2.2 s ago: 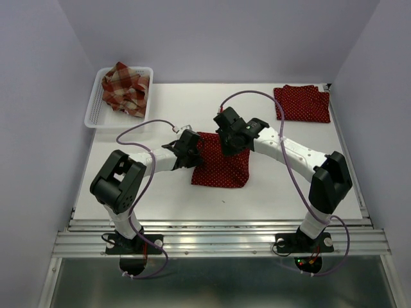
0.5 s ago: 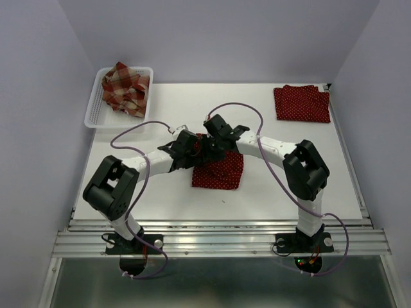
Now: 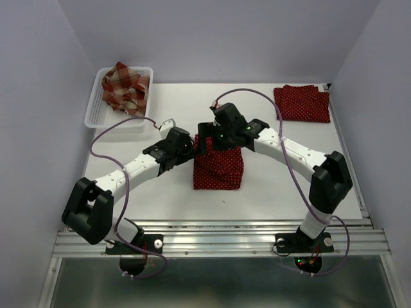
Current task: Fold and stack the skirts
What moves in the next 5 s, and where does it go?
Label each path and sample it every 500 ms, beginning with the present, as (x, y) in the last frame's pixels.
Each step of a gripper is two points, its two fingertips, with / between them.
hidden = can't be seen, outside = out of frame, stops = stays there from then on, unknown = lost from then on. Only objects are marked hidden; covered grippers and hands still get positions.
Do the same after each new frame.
robot's left gripper: (178, 159)/(194, 152) (176, 145)/(195, 138) (159, 145)/(178, 135) (155, 148)/(173, 138) (158, 150)/(176, 141) (187, 159)/(205, 153) (202, 171)/(220, 167) (200, 175)/(218, 171) (186, 147)/(206, 142) (168, 161)/(187, 153) (168, 161)/(187, 153)
robot's right gripper: (196, 152)/(215, 149) (205, 158)/(224, 153) (200, 165)/(218, 158) (186, 184)/(202, 175) (188, 182)/(204, 173) (223, 127)/(241, 129) (215, 130)/(230, 126) (215, 133)/(230, 129) (215, 140)/(228, 133) (212, 147)/(222, 133) (216, 141)/(218, 139)

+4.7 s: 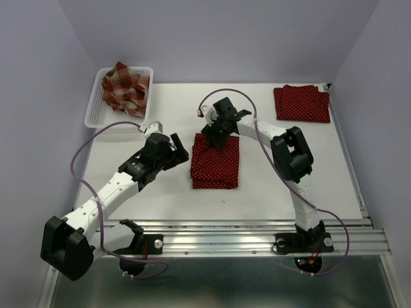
red polka-dot skirt: (215, 161) (217, 155) (234, 160) (236, 165) (236, 165) (237, 163) (237, 162) (237, 162) (239, 152) (246, 129) (264, 108)
robot's left gripper: (168, 161)/(187, 153) (168, 161)/(187, 153) (172, 159)/(191, 153) (182, 156)/(200, 151) (196, 145)/(213, 143) (193, 146)/(211, 144) (190, 151)/(208, 149) (188, 150)/(207, 148) (185, 150)/(204, 147) (176, 147)/(195, 143) (173, 145)/(191, 140)
robot's right gripper: (213, 145)/(221, 134) (224, 138)/(225, 137) (255, 159)/(259, 160) (248, 149)/(266, 158) (238, 150)/(256, 156) (235, 143)/(254, 147) (251, 151)/(271, 155) (251, 164)/(270, 167) (256, 158)/(256, 158) (261, 116)/(261, 116) (281, 94)/(281, 94)

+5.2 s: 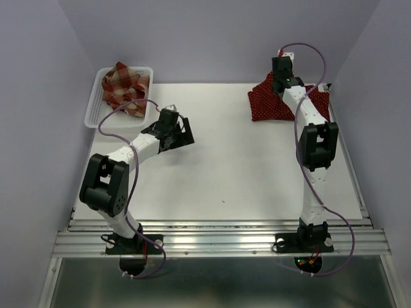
red polka-dot skirt: (272, 101) (280, 92) (291, 92) (297, 93) (299, 98) stops
robot's left gripper: (174, 146)/(192, 141) (176, 145)/(195, 140) (178, 146)/(196, 141) (179, 146)/(197, 141) (180, 145)/(198, 140) (180, 144)/(198, 139) (180, 144)/(198, 139) (179, 143)/(197, 138) (181, 141)/(199, 136) (178, 121)/(197, 117) (127, 85)/(145, 76)
robot's right gripper: (284, 89)/(285, 89) (294, 77)/(295, 77) (300, 77)/(301, 77) (314, 82)/(315, 82) (316, 94)/(317, 94) (315, 95)/(329, 97) (309, 83)/(328, 87) (294, 87)/(311, 91) (296, 84)/(313, 88) (299, 69)/(316, 74) (262, 113)/(279, 118)

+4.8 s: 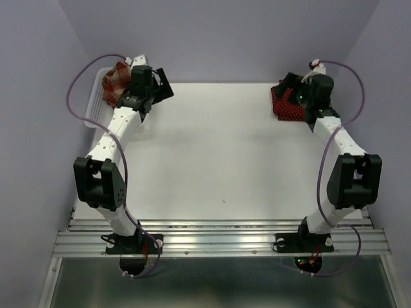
red and beige plaid skirt: (126, 90) (126, 90) (127, 91) (125, 89) (146, 82) (219, 101) (246, 130) (230, 141) stops
robot's left gripper: (149, 97)/(169, 90) (122, 97)/(138, 89) (124, 103)/(139, 96) (130, 96)/(130, 96) (98, 10)/(99, 10) (190, 9)/(191, 10) (202, 91)/(207, 90) (174, 119)/(192, 112) (168, 115)/(186, 111) (172, 97)/(189, 93) (179, 107)/(191, 104)
robot's right gripper: (274, 89)/(292, 93) (269, 118)/(287, 123) (272, 119)/(291, 124) (272, 121)/(291, 127) (278, 112)/(297, 119) (310, 114)/(330, 129) (308, 120)/(328, 135) (281, 124)/(300, 133) (262, 110)/(282, 114) (257, 97)/(275, 100) (257, 96)/(274, 99)

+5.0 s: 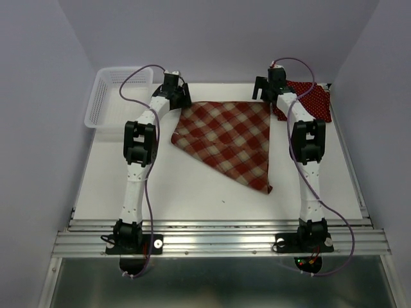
red and beige plaid skirt: (229, 139) (227, 138) (225, 137) (224, 114) (227, 139) (224, 152) (220, 139) (219, 134) stops
robot's left gripper: (180, 107)/(191, 104) (187, 105)/(187, 105) (181, 104)/(181, 104) (170, 64)/(170, 64) (143, 90)/(143, 90) (177, 85)/(177, 85) (185, 94)/(185, 94) (181, 82)/(181, 82) (174, 85)/(189, 80) (175, 88)/(192, 83) (160, 152)/(177, 142)
robot's right gripper: (257, 96)/(274, 99) (257, 100)/(271, 103) (261, 99)/(261, 99) (295, 55)/(295, 55) (354, 66)/(354, 66) (291, 78)/(291, 78) (266, 96)/(266, 96) (266, 77)/(267, 77) (258, 75)/(274, 76) (254, 97)/(274, 97) (230, 164)/(249, 157)

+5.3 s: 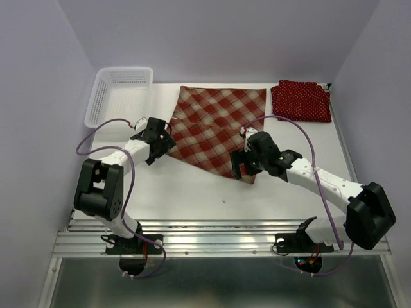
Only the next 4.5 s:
red and beige plaid skirt: (218, 131) (218, 131) (217, 131) (215, 134) (212, 149) (209, 163) (209, 153) (209, 148) (210, 144) (211, 140)
robot's left gripper: (155, 158)/(170, 146) (158, 149)/(162, 145) (159, 147)/(159, 147) (157, 148)/(157, 148) (151, 158)/(151, 158) (144, 157)/(144, 157) (151, 121)/(151, 121) (164, 103)/(164, 103) (172, 101)/(172, 101) (168, 105)/(184, 96)
robot's right gripper: (233, 172)/(251, 165) (231, 179)/(249, 170) (235, 189)/(252, 175) (244, 183)/(245, 182) (228, 203)/(228, 203) (237, 206)/(237, 206) (253, 163)/(253, 163) (258, 149)/(258, 149) (258, 147)/(258, 147) (251, 134)/(269, 133)

